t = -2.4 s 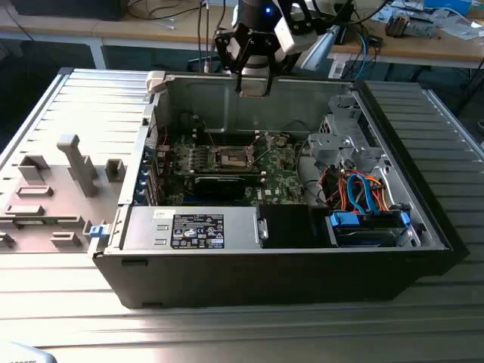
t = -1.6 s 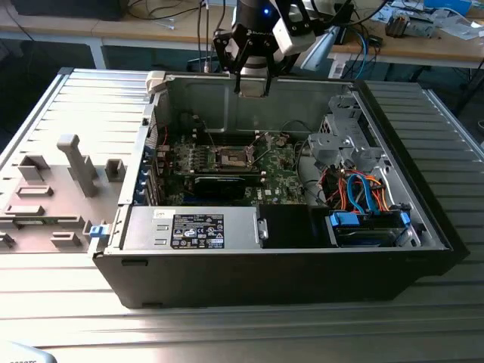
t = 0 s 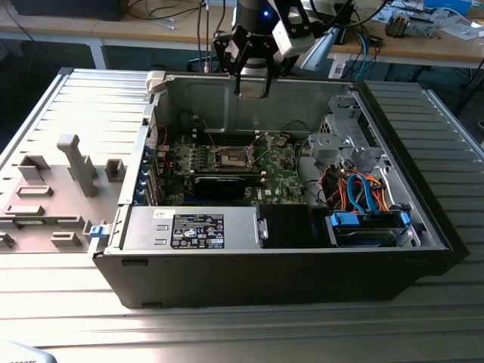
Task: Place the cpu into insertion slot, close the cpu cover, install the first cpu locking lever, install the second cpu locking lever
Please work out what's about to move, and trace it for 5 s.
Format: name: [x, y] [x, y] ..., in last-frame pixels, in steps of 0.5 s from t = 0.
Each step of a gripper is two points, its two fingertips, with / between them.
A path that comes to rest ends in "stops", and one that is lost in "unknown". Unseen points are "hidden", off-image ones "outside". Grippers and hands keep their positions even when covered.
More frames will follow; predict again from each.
silver CPU chip: [252, 91] [252, 91] [252, 92] [251, 93] [251, 93] [250, 94] [250, 96] [250, 97] [250, 98] stops
gripper: [263, 95]/[239, 93] [263, 95]/[239, 94] [263, 96]/[239, 95] [263, 97]/[238, 95] [262, 97]/[238, 96] [262, 99]/[237, 97] [262, 100]/[237, 98] [261, 100]/[237, 99] [261, 101]/[237, 100] stops

